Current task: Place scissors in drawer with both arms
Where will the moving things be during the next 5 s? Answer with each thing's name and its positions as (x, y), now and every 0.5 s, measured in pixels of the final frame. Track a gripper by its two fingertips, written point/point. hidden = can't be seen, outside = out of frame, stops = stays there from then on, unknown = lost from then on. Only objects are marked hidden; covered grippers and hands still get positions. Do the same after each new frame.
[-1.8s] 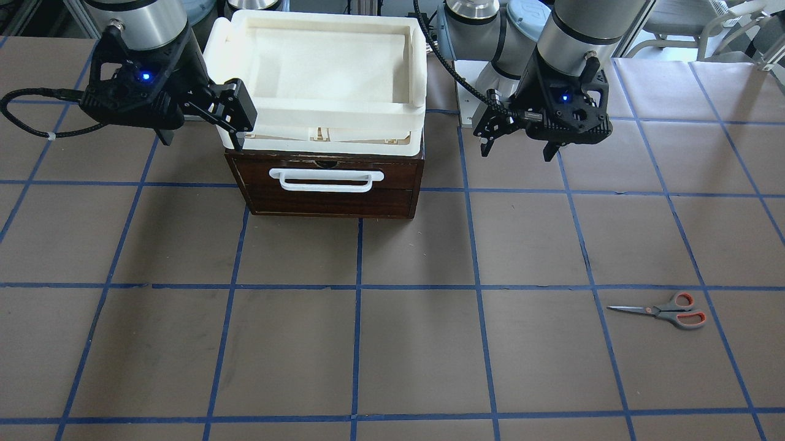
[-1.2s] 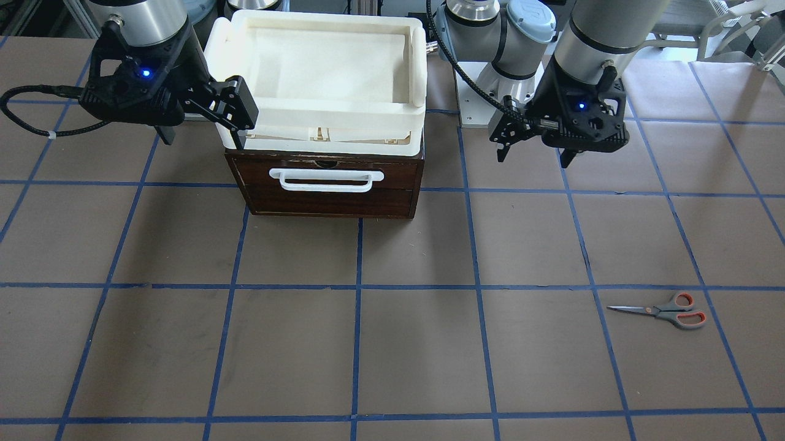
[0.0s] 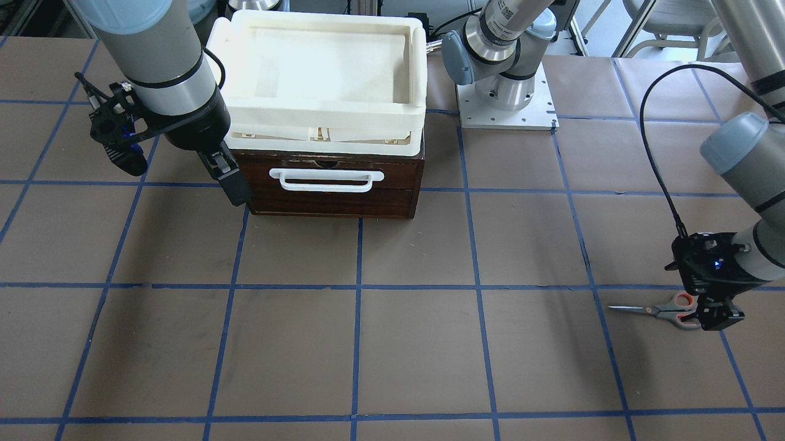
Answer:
robot's left gripper: (685, 316)/(668, 269) (685, 335)/(680, 290) (685, 339)/(682, 296) (686, 334)/(674, 292) (682, 333)/(667, 291) (675, 335)/(664, 293) (669, 334)/(661, 294) (666, 334)/(658, 295) (661, 331)/(655, 294) stops
robot's right gripper: (242, 198)/(215, 154) (281, 215)/(267, 167) (316, 224)/(308, 176) (328, 229)/(322, 182) (331, 228)/(328, 182) (328, 226)/(327, 180) stops

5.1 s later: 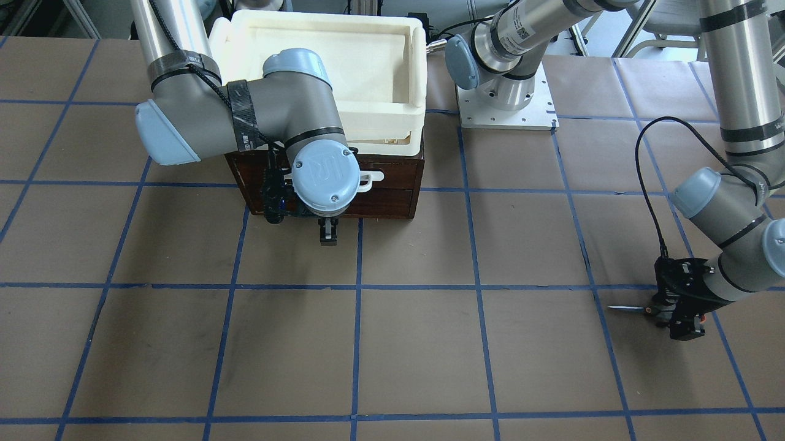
scissors with orange-grey handles: (665, 311) (666, 311) (666, 311) (665, 311) (665, 311) (656, 305) (630, 285) (603, 265) (583, 247) (564, 230) (555, 222)
wooden drawer with white handle: (326, 179) (326, 180) (326, 181) (325, 184) (324, 188) (323, 191) (323, 196) (322, 200) (320, 205) (319, 210) (319, 213)
robot's left gripper: (657, 327)/(653, 300) (658, 325)/(654, 304) (660, 321)/(657, 307) (662, 321)/(659, 307) (664, 322)/(661, 308) (659, 319)/(656, 305) (649, 307)/(646, 291) (601, 277)/(601, 261) (567, 251)/(567, 234) (557, 236)/(555, 220) (549, 229)/(546, 212)
robot's right gripper: (326, 222)/(326, 177) (325, 220)/(325, 175) (328, 235)/(327, 190) (329, 243)/(324, 199) (328, 256)/(321, 211) (329, 269)/(321, 224) (326, 278)/(319, 232) (327, 288)/(319, 241) (323, 299)/(314, 251) (324, 305)/(314, 258) (323, 314)/(314, 265)

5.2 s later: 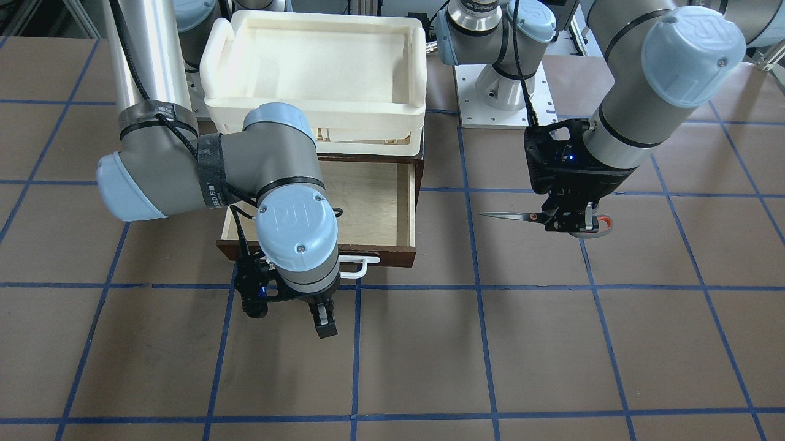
scissors with orange-grey handles: (553, 221) (550, 219) (547, 219) (526, 213) (488, 202) (442, 204) (396, 207) (363, 210) (352, 210) stops
robot's left gripper: (544, 227)/(541, 210) (540, 226)/(537, 209) (540, 226)/(537, 209) (539, 225)/(536, 208) (493, 213)/(491, 196) (413, 207)/(414, 190) (373, 218)/(374, 202) (349, 216)/(350, 200) stops
robot's right gripper: (321, 316)/(311, 267) (319, 317)/(309, 268) (315, 312)/(304, 261) (293, 286)/(272, 236) (275, 254)/(230, 218) (232, 233)/(167, 214) (209, 214)/(137, 206) (209, 184)/(136, 180) (211, 169)/(139, 167) (219, 153)/(149, 156) (229, 147)/(160, 152)

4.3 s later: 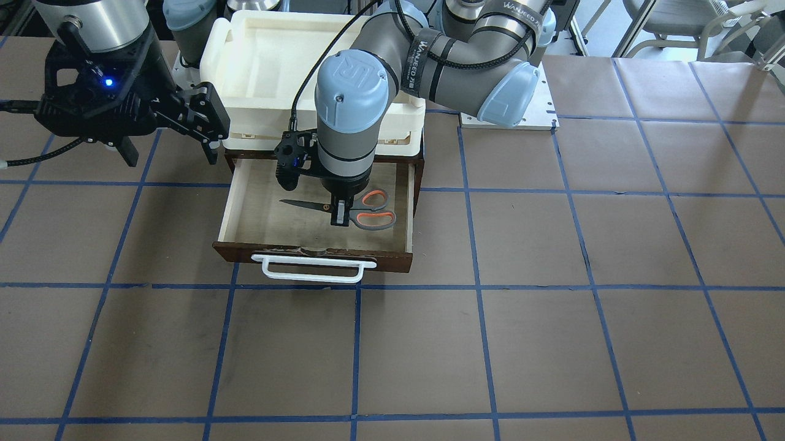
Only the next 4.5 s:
robot's left gripper: (340, 217)/(341, 202) (342, 219)/(343, 204) (344, 218)/(346, 203) (344, 224)/(346, 195) (344, 222)/(345, 183) (407, 213)/(391, 168) (487, 196)/(437, 158) (559, 185)/(497, 168) (574, 166)/(510, 156) (563, 151)/(502, 142)
robot's right gripper: (212, 161)/(140, 162) (227, 148)/(157, 153) (230, 148)/(161, 153) (231, 149)/(162, 154) (230, 149)/(160, 154) (228, 150)/(159, 154) (228, 150)/(160, 154) (231, 150)/(162, 154) (232, 146)/(165, 150) (236, 144)/(171, 147)

